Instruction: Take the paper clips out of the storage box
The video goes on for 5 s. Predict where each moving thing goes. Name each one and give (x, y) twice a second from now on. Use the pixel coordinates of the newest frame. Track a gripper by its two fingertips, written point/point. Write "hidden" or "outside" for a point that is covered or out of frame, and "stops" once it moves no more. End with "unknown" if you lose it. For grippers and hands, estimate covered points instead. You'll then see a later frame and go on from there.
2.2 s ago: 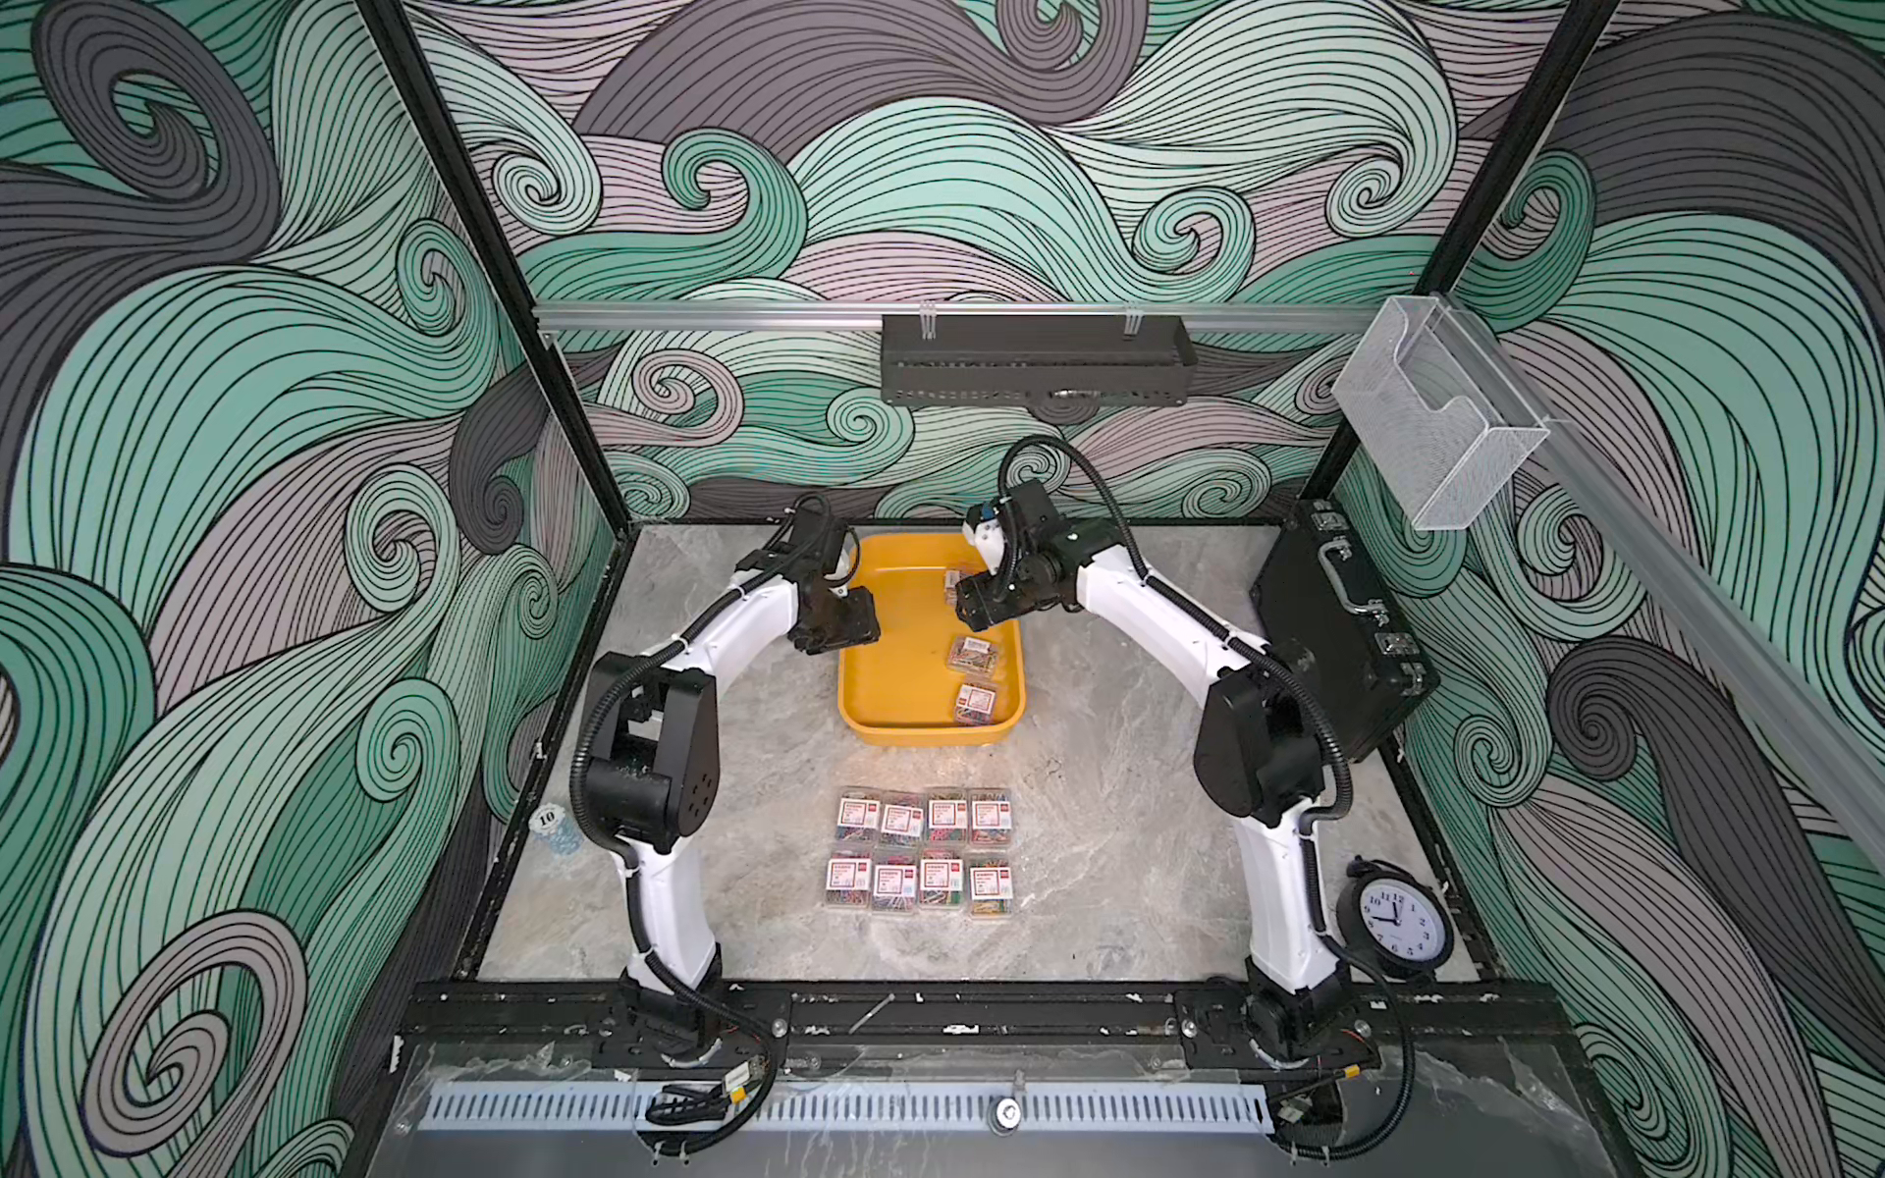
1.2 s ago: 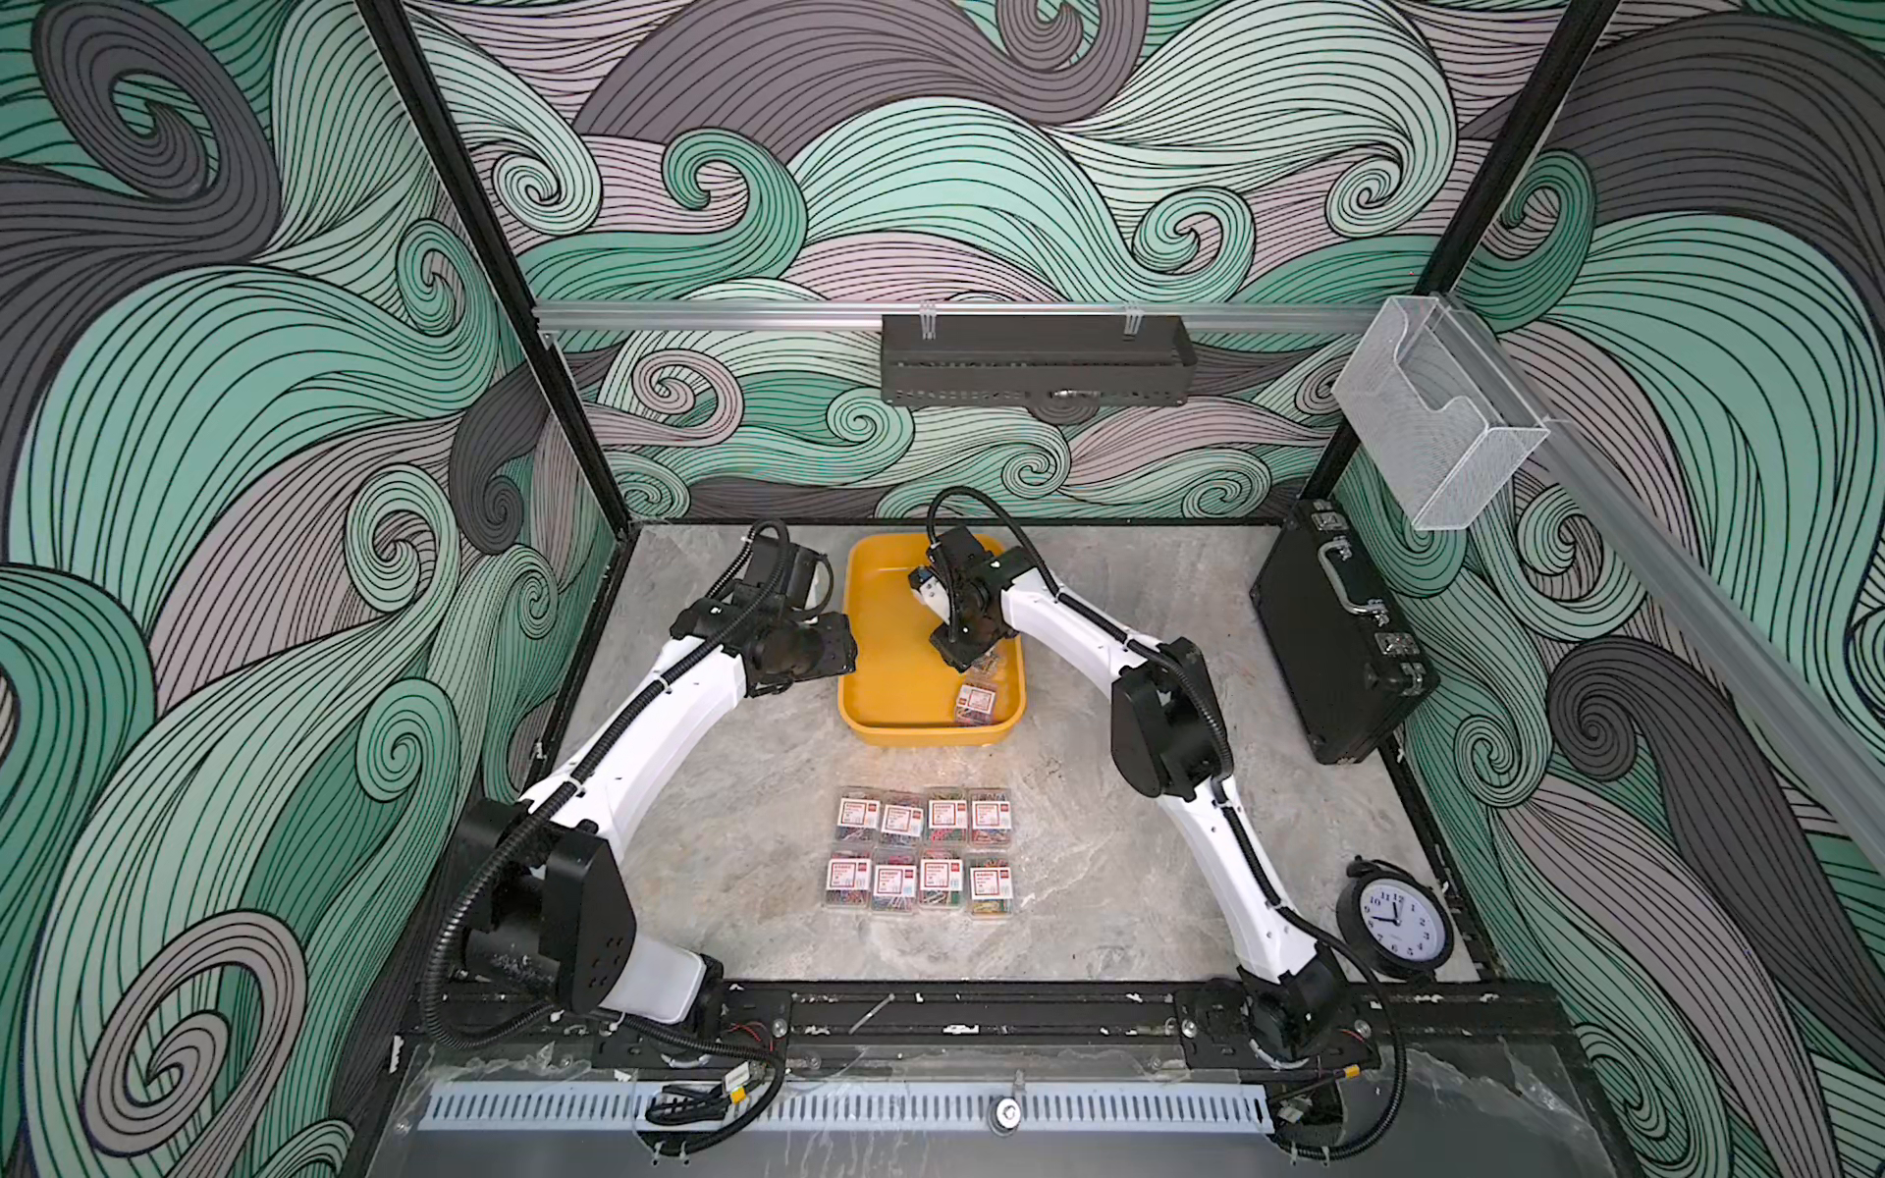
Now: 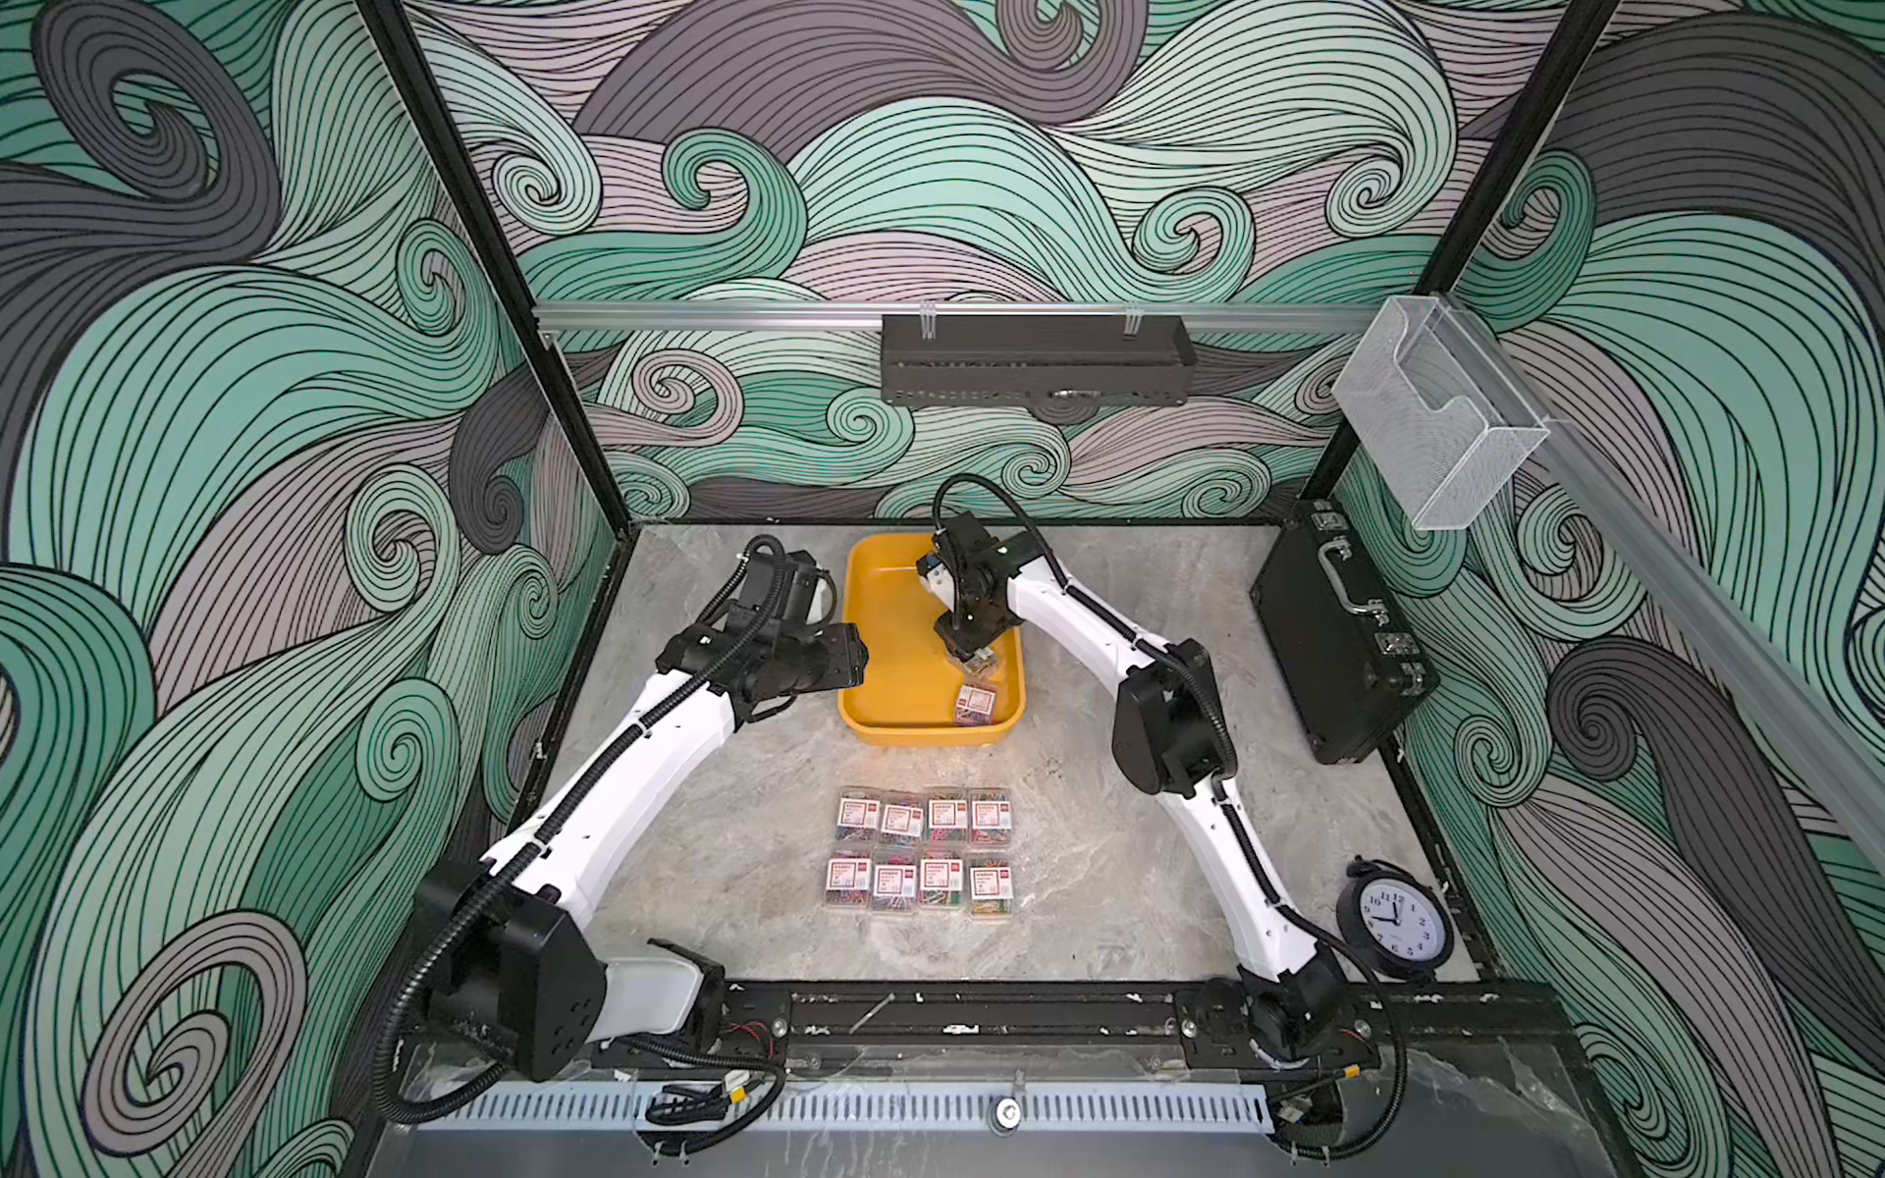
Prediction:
clear paper clip box: (975, 660) (972, 657) (969, 666) (969, 655) (957, 613) (950, 589) (953, 589) (954, 588) (952, 587) (951, 586) hidden
robot's left gripper: (825, 663)/(867, 656) (854, 665)/(896, 661) (856, 666)/(898, 662) (855, 664)/(897, 660) (870, 654)/(913, 651) (896, 614)/(936, 610) (902, 593)/(937, 592) (908, 581)/(933, 582) (910, 575)/(927, 576) (910, 577)/(924, 579) (887, 599)/(902, 601)
robot's right gripper: (953, 650)/(981, 629) (949, 638)/(983, 616) (944, 669)/(977, 646) (949, 662)/(974, 646) (936, 582)/(964, 578) (909, 555)/(931, 564) (906, 538)/(924, 552) (905, 538)/(922, 552) (904, 541)/(920, 556) (900, 533)/(923, 556) (975, 546)/(1004, 574)

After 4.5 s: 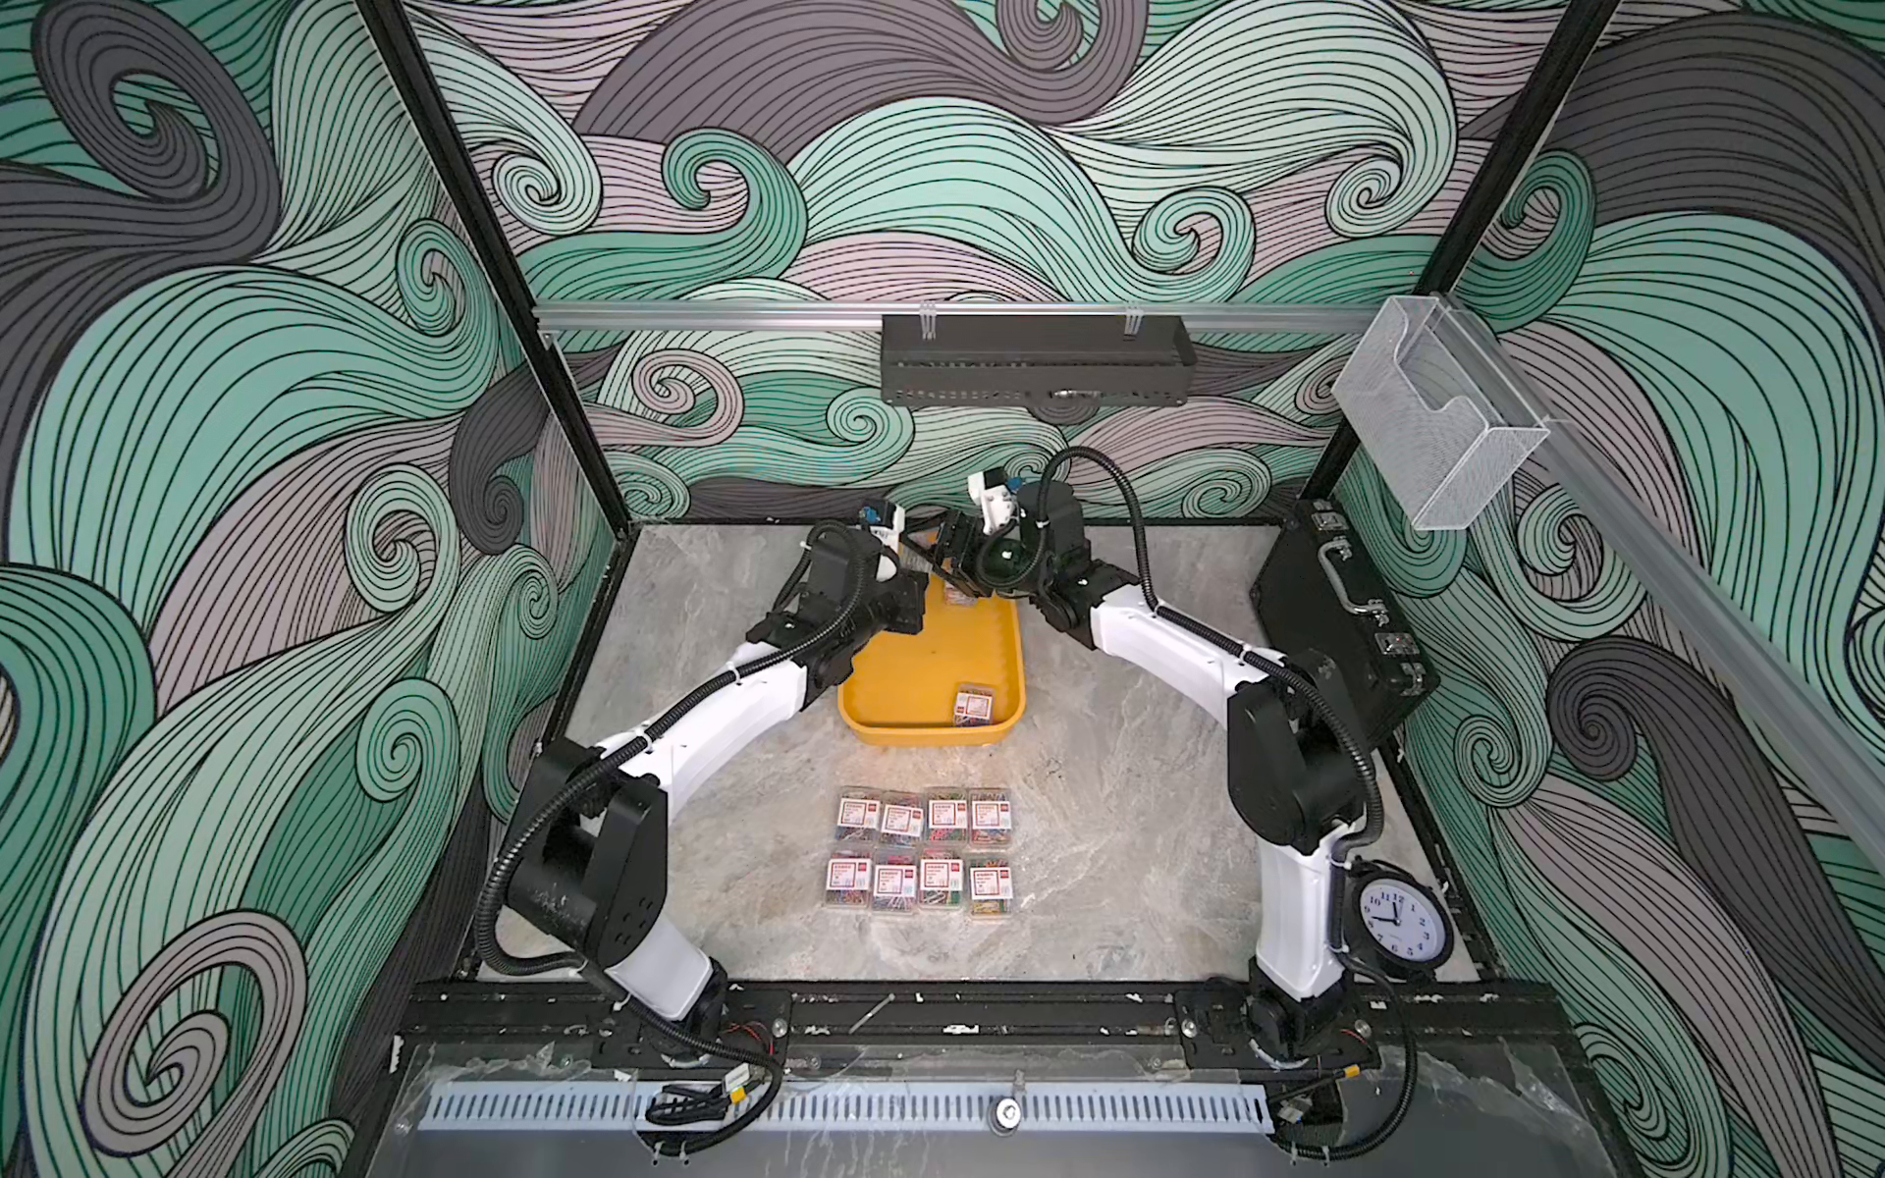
clear paper clip box: (951, 586) hidden hidden hidden hidden hidden (913, 651) stops
robot's left gripper: (910, 577)/(924, 579) (887, 599)/(902, 601) (896, 622)/(909, 627) (890, 640)/(902, 646) (893, 644)/(911, 655) (914, 642)/(934, 655) (900, 637)/(933, 650) (882, 640)/(920, 645) (901, 658)/(938, 661) (946, 650)/(982, 649) (918, 640)/(956, 640)
robot's right gripper: (900, 533)/(923, 556) (975, 546)/(1004, 574) (1053, 577)/(1089, 603) (1082, 576)/(1122, 601) (1083, 583)/(1124, 608) (1083, 583)/(1124, 608) (1082, 590)/(1124, 615) stops

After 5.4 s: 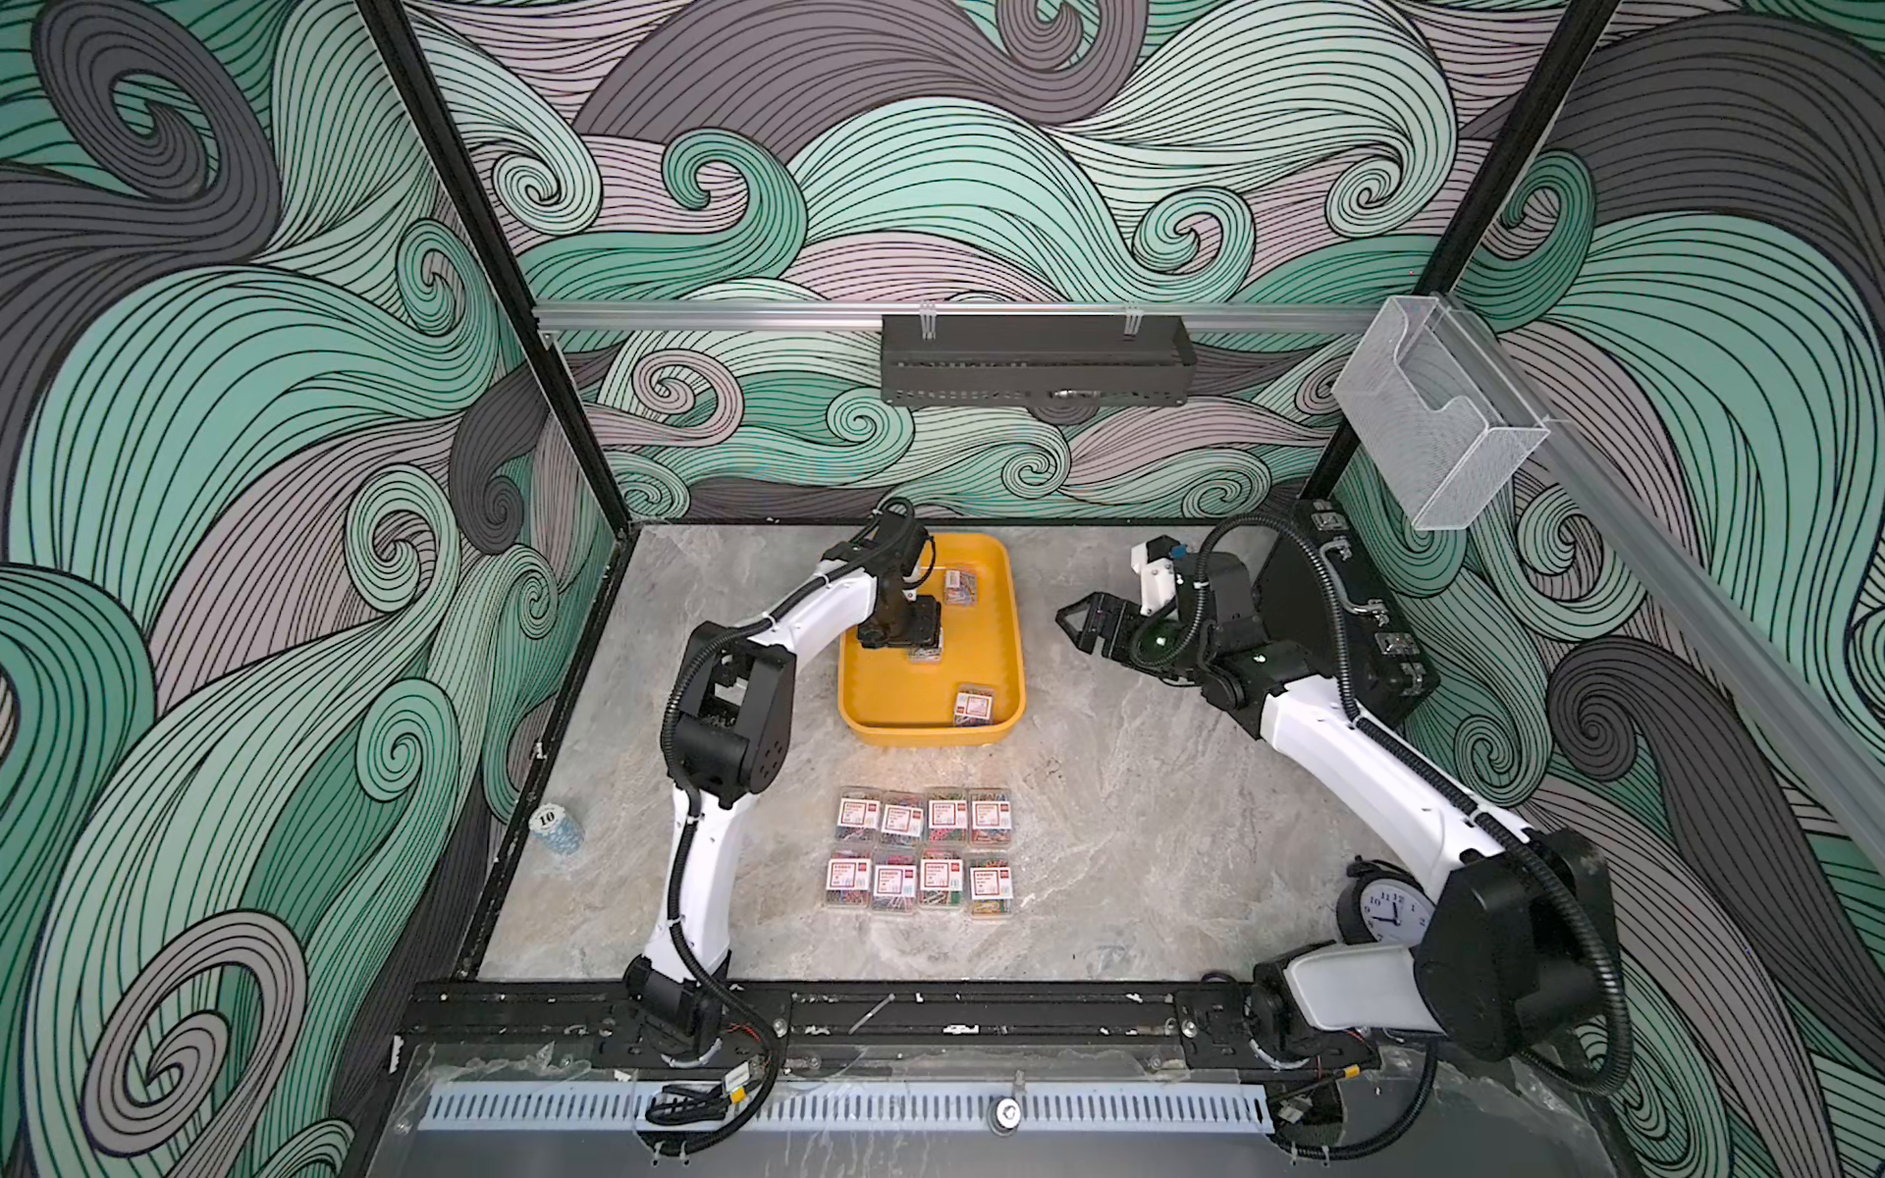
robot's left gripper: (896, 641)/(936, 641) (902, 633)/(943, 633) (920, 647)/(956, 648) (903, 647)/(942, 648) (835, 659)/(881, 657) (795, 688)/(844, 683) stops
robot's right gripper: (1059, 616)/(1107, 634) (1049, 618)/(1101, 632) (1024, 626)/(1076, 634) (994, 623)/(1047, 622) (948, 620)/(999, 606) (911, 634)/(958, 613) (923, 647)/(953, 633) (941, 635)/(971, 621) (1019, 721)/(1057, 711) (1034, 815)/(1072, 814) (1014, 813)/(1054, 814)

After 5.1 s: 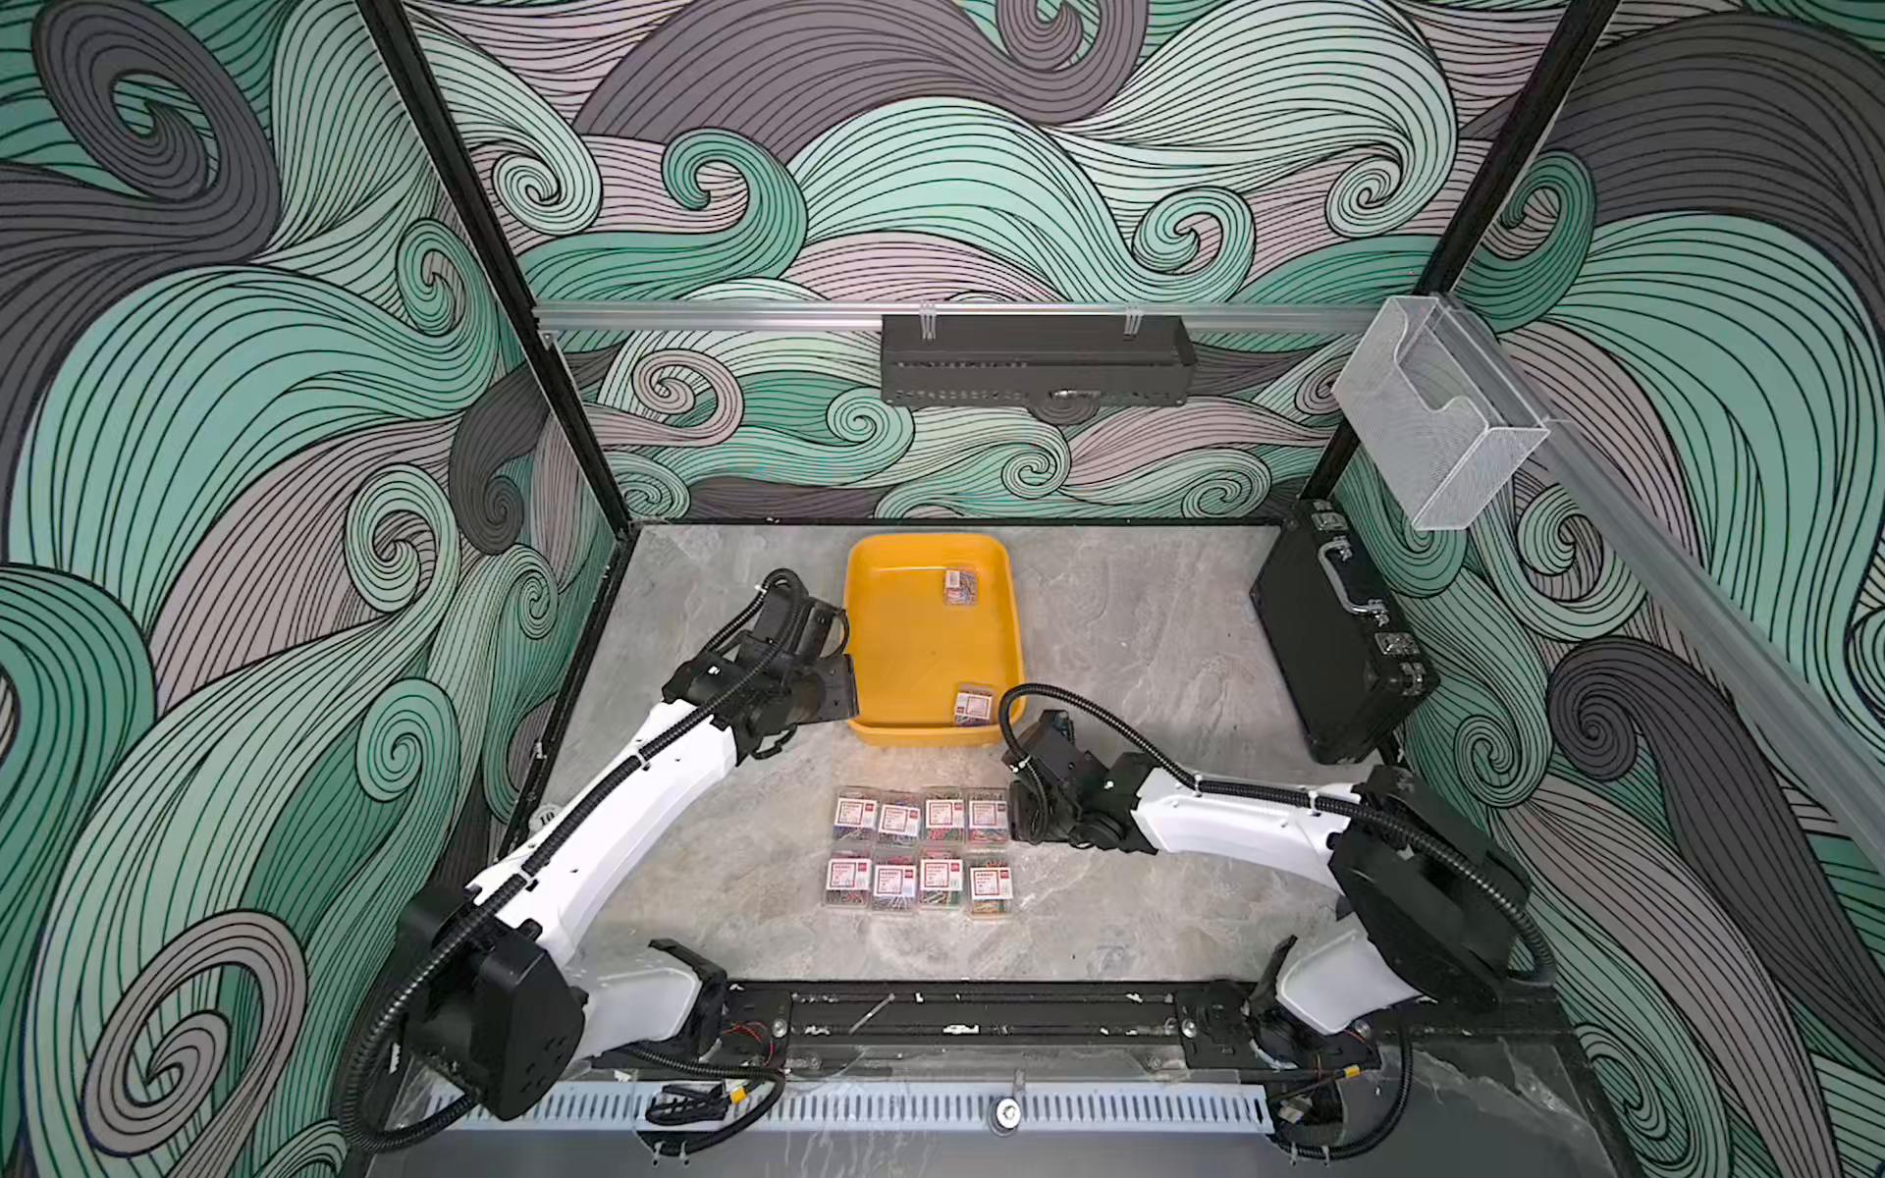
robot's left gripper: (803, 693)/(852, 685) (805, 694)/(853, 686) (810, 700)/(856, 693) (817, 686)/(854, 681) (830, 685)/(849, 683) (850, 682)/(855, 682) (864, 686)/(867, 686) (867, 691)/(870, 691) (864, 692)/(873, 692) (854, 670)/(881, 669) (889, 626)/(918, 620)
robot's right gripper: (1012, 813)/(1055, 815) (1012, 812)/(1061, 817) (1005, 808)/(1048, 818) (1020, 741)/(1066, 748) (979, 626)/(1024, 625) (942, 596)/(984, 590) (956, 592)/(1002, 587) (964, 591)/(1009, 587) (973, 595)/(1003, 593) (964, 593)/(992, 594) (952, 567)/(977, 578)

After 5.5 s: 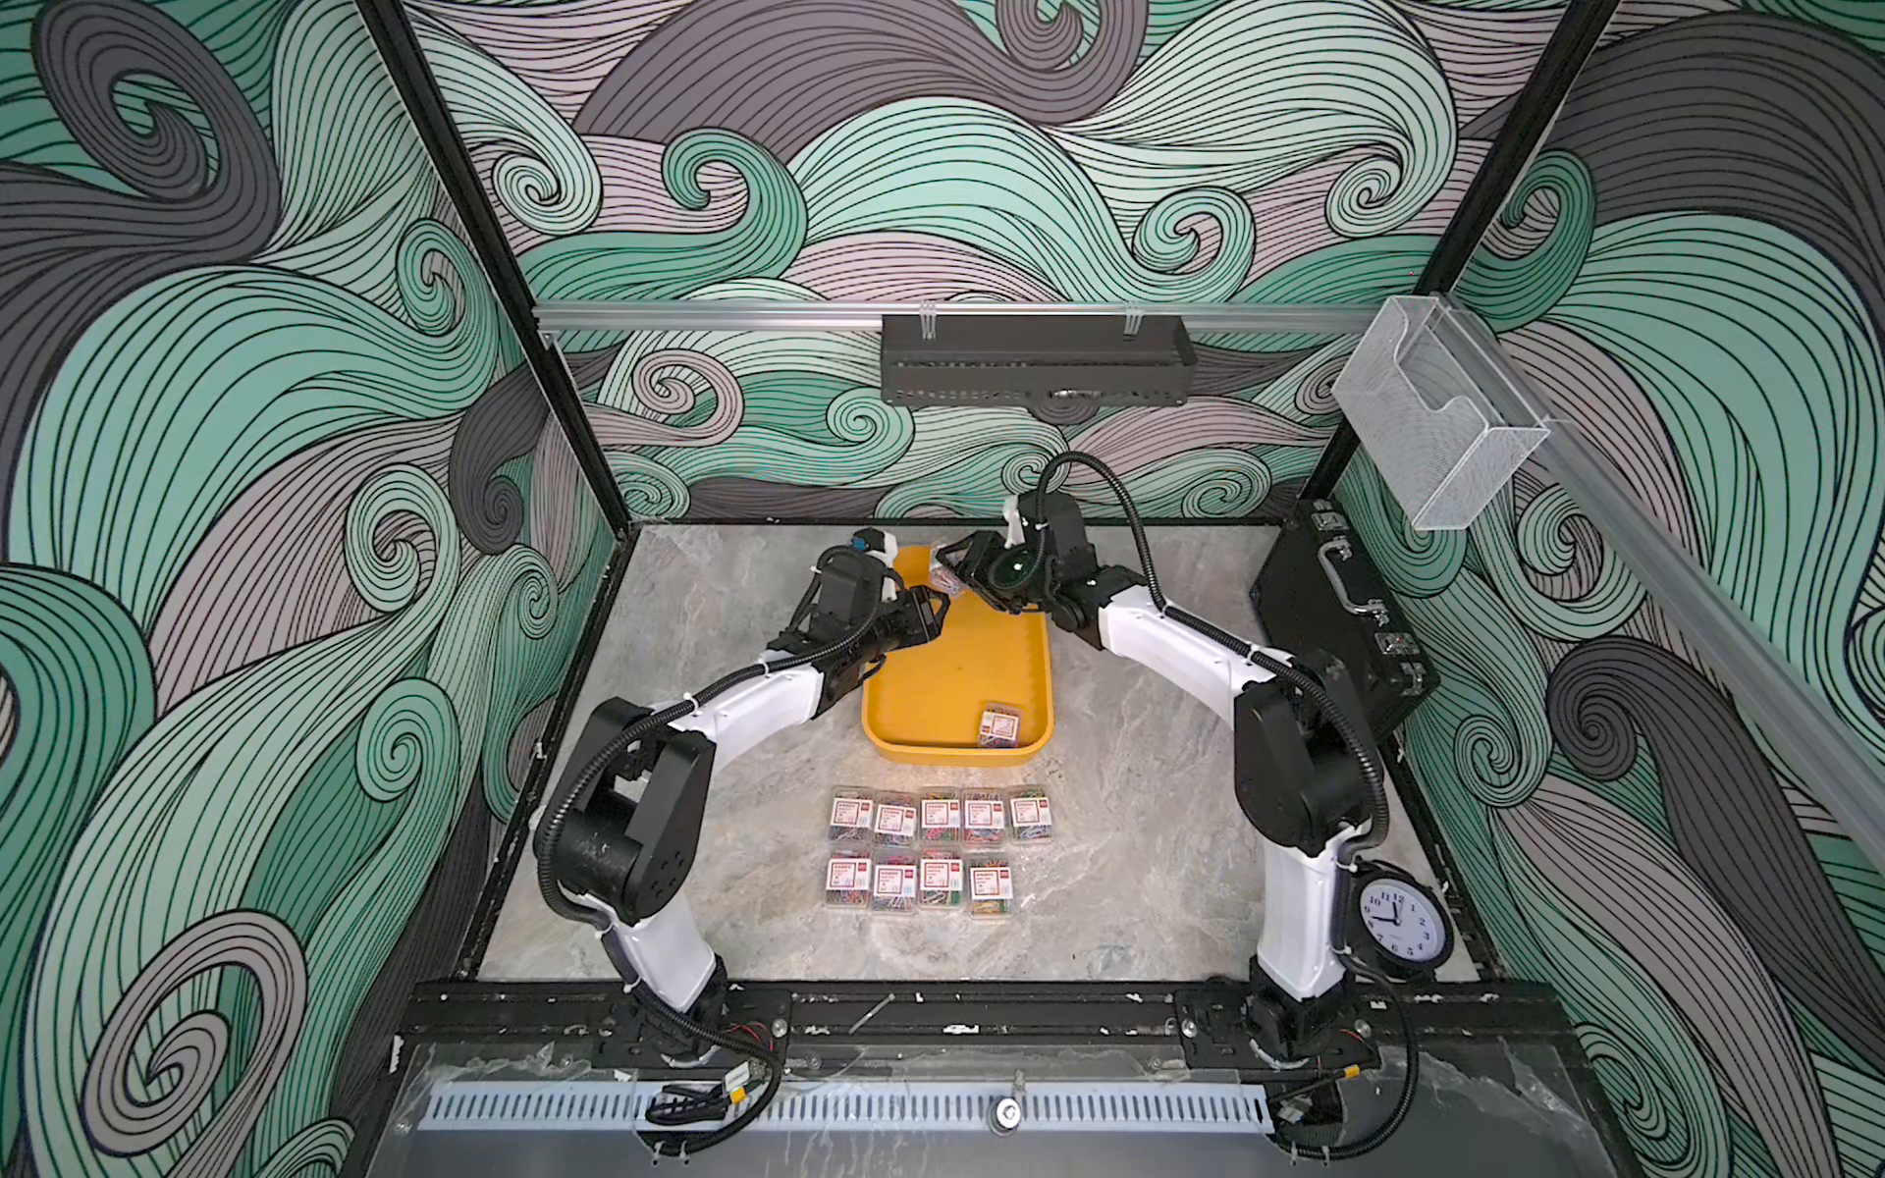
clear paper clip box: (946, 577) (942, 576) (939, 574) (939, 574) hidden hidden hidden hidden hidden (948, 645) (948, 645)
robot's left gripper: (922, 608)/(949, 601) (934, 589)/(959, 585) (939, 585)/(954, 583) (939, 584)/(951, 582) (930, 595)/(942, 594) (919, 614)/(933, 616) (927, 635)/(938, 643) (935, 643)/(956, 658) (950, 642)/(973, 656) (861, 612)/(892, 613) (813, 655)/(847, 650)
robot's right gripper: (940, 555)/(960, 572) (934, 553)/(953, 573) (934, 554)/(950, 575) (934, 551)/(953, 575) (969, 555)/(994, 587) (1076, 555)/(1107, 589) (1125, 571)/(1159, 607) (1126, 572)/(1161, 607) (1125, 575)/(1162, 609) (1038, 594)/(1089, 612) (964, 625)/(1019, 633)

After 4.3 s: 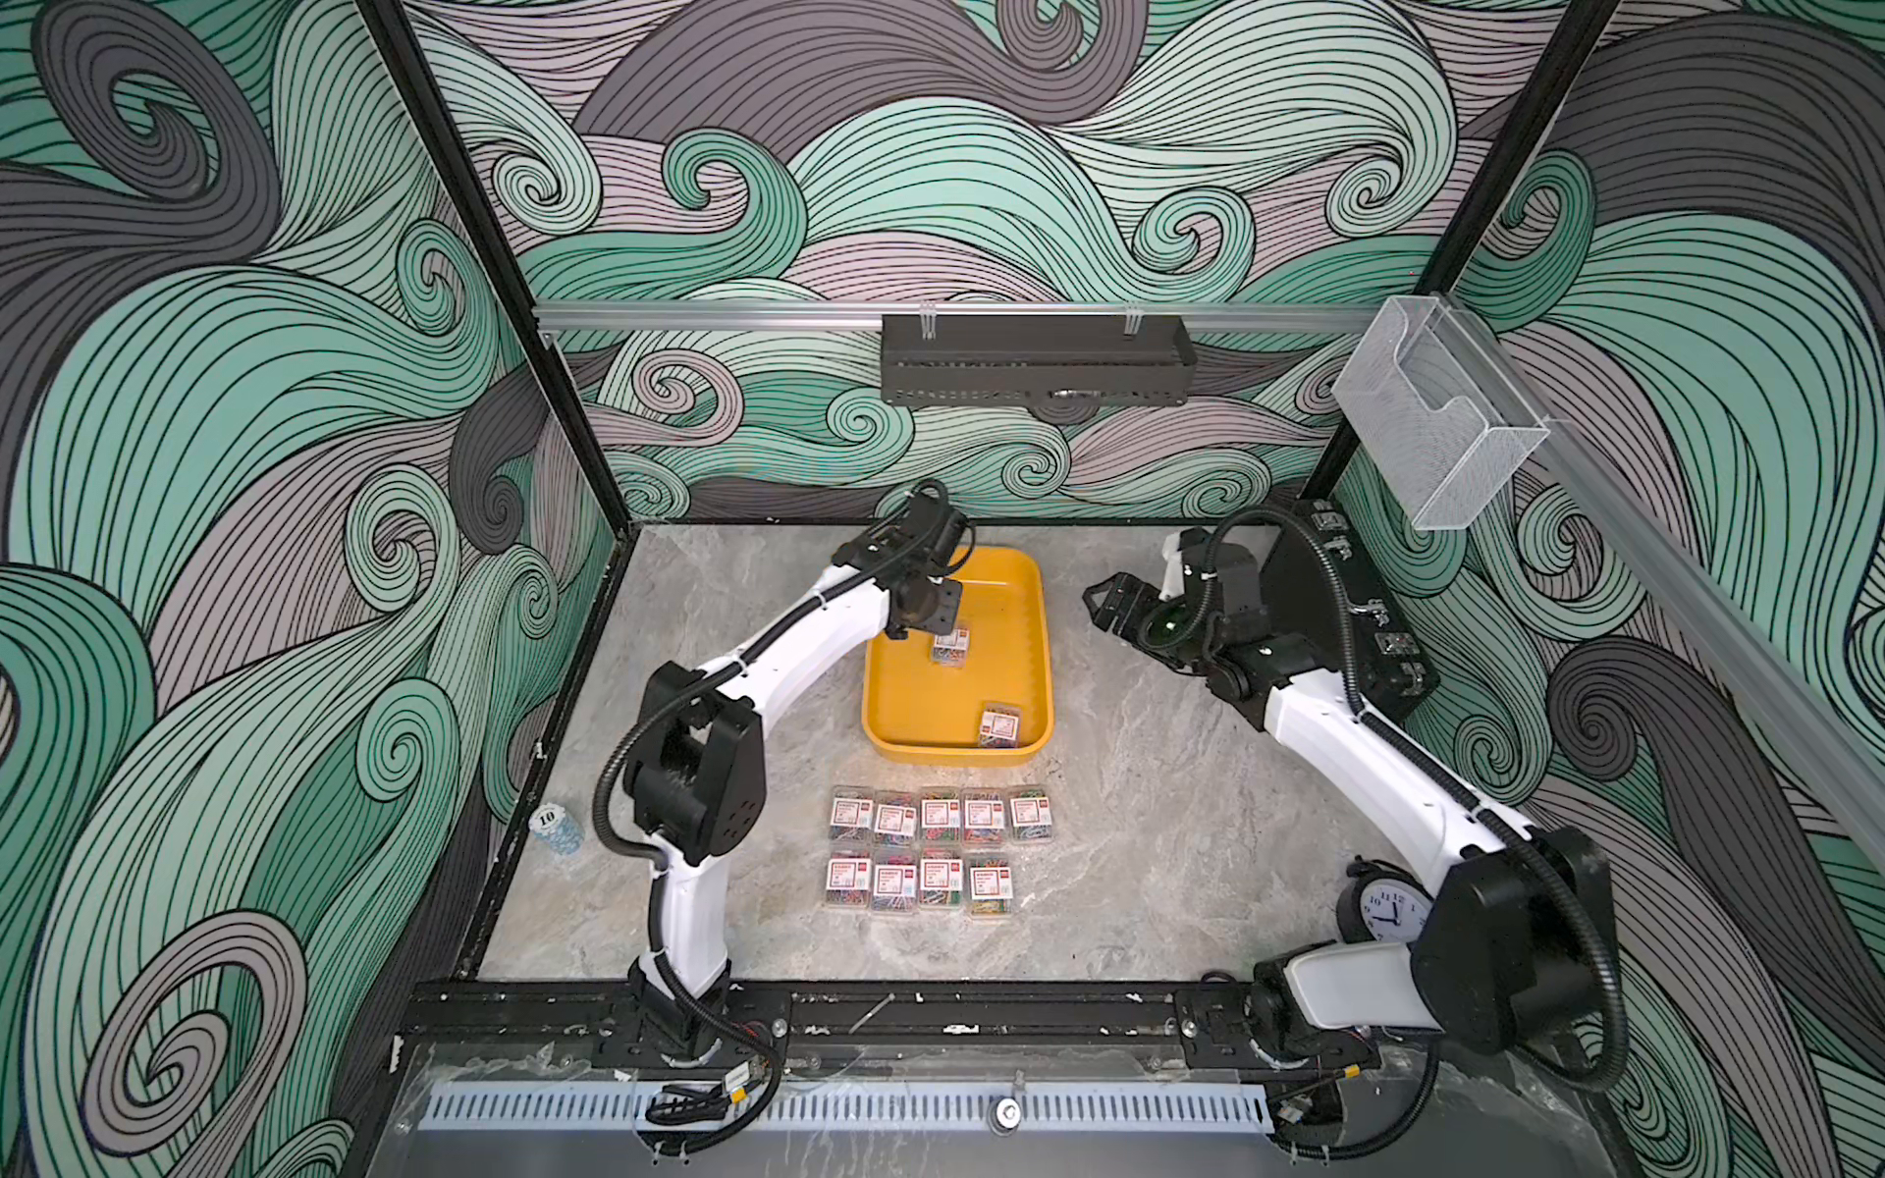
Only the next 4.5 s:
robot's left gripper: (910, 604)/(939, 611) (830, 645)/(864, 643) (811, 687)/(845, 680) stops
robot's right gripper: (1085, 595)/(1130, 620) (986, 610)/(1040, 620) (942, 626)/(997, 633) (933, 637)/(980, 640) (943, 643)/(988, 641) (956, 642)/(989, 639) (991, 638)/(1030, 633) (1045, 799)/(1086, 792) (1036, 860)/(1077, 859) (1013, 873)/(1058, 873)

